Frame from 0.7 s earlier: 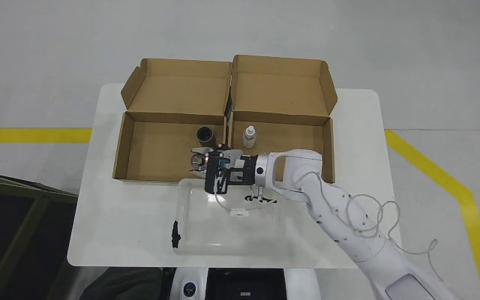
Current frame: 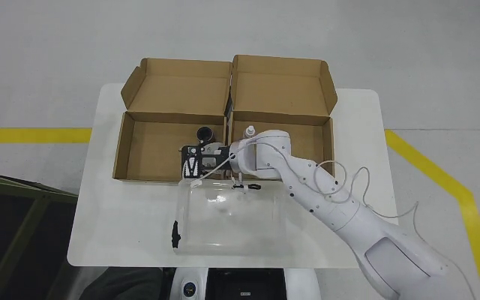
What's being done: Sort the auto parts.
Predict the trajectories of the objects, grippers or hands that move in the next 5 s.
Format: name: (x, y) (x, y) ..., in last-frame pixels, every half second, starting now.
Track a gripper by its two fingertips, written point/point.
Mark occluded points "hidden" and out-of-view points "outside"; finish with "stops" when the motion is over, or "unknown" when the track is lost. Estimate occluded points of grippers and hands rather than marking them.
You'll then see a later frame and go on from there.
robot's right gripper: (182, 168)/(183, 152) (185, 167)/(185, 152) (190, 166)/(190, 152) (194, 166)/(194, 150) (184, 166)/(184, 145) (169, 159)/(170, 133) (188, 168)/(194, 133) (225, 175)/(243, 125) (269, 173)/(302, 127) (296, 176)/(332, 139) (316, 178)/(356, 145)

